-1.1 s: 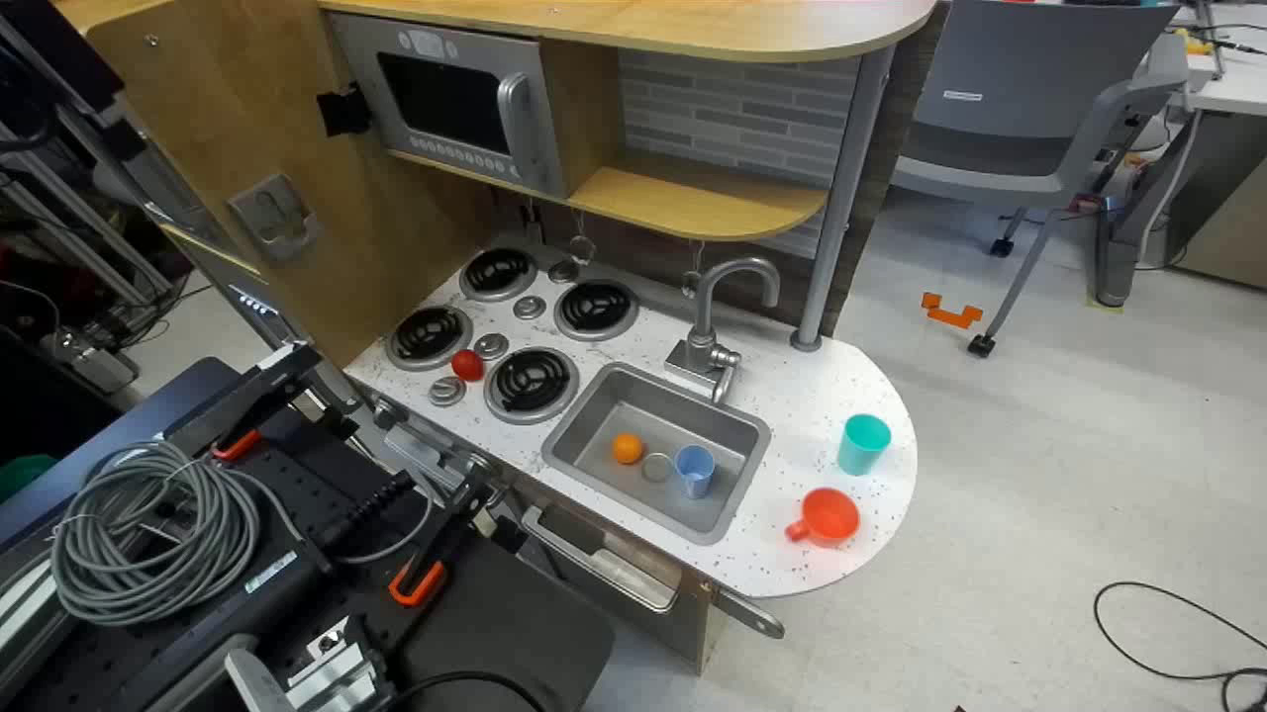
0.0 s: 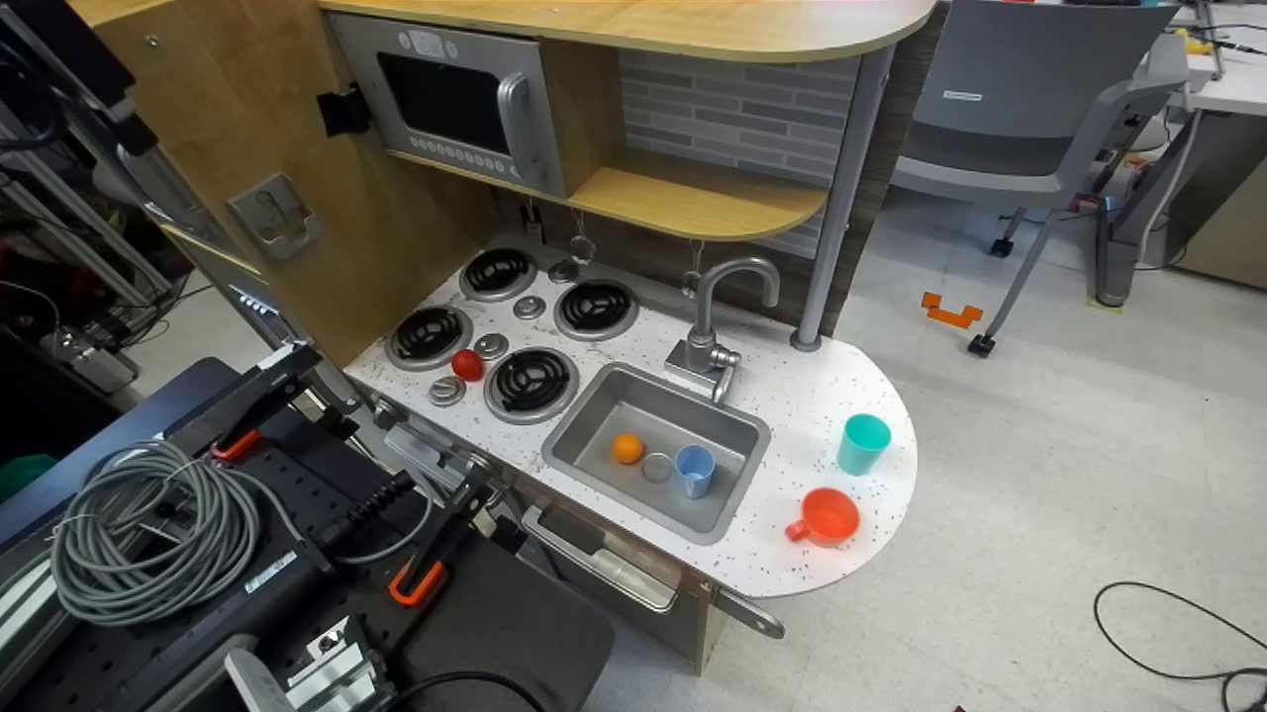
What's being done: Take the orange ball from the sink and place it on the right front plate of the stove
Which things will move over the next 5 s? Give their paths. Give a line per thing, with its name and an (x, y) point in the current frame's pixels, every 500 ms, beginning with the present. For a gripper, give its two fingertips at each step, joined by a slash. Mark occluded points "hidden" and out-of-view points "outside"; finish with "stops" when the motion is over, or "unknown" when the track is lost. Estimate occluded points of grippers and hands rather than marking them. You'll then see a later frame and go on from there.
gripper: (144, 149)/(64, 132) (260, 105)/(188, 73) (409, 154)/(347, 112) (540, 232)/(481, 186) (601, 310)/(544, 268) (628, 386)/(573, 344) (661, 418)/(606, 382) (671, 444)/(619, 412) (660, 450)/(609, 424) (652, 456)/(601, 434) (664, 456)/(612, 434)

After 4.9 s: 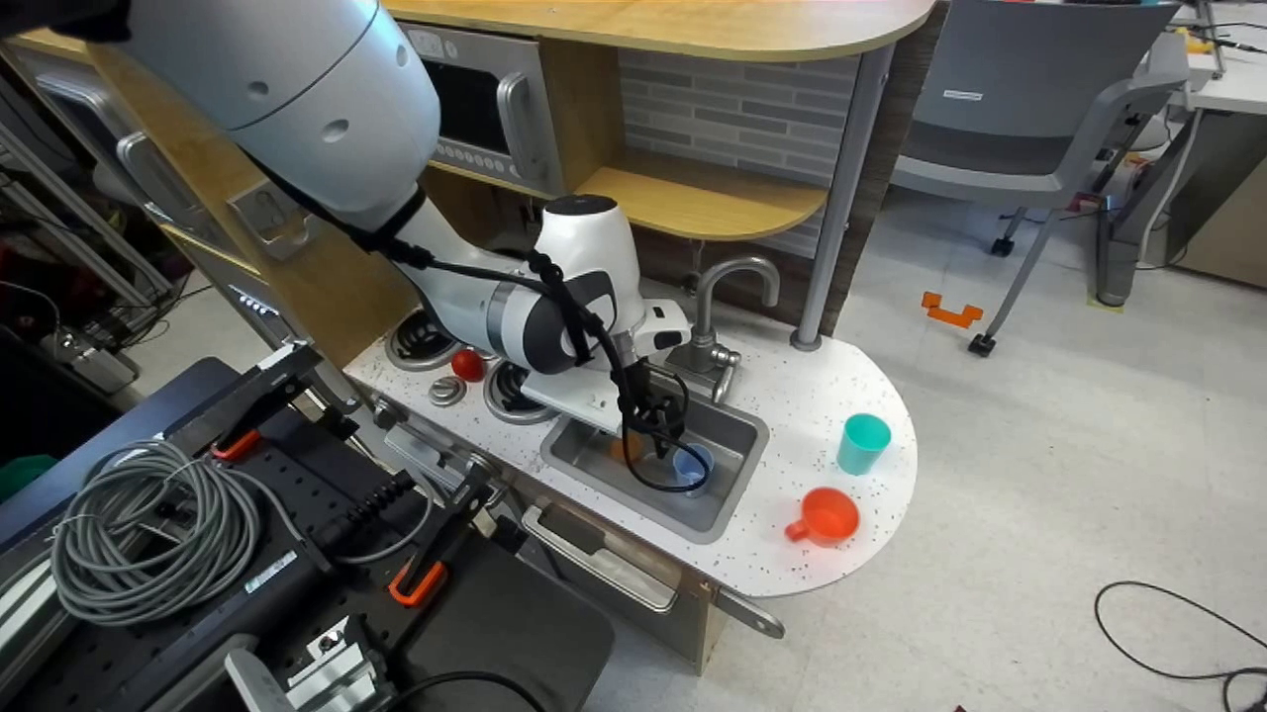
orange ball: (628, 449) (629, 449) (631, 449) (617, 444) (581, 433) (547, 396) (525, 353) (520, 350) (526, 365) stops
gripper: (663, 455)/(611, 433) (663, 467)/(612, 444) (655, 467)/(627, 454) (647, 459)/(621, 449) (610, 459)/(584, 446) (570, 421)/(543, 410) (545, 355)/(518, 348) (548, 370)/(523, 363) (559, 390)/(534, 385) (551, 384)/(525, 380) (562, 386)/(519, 380)

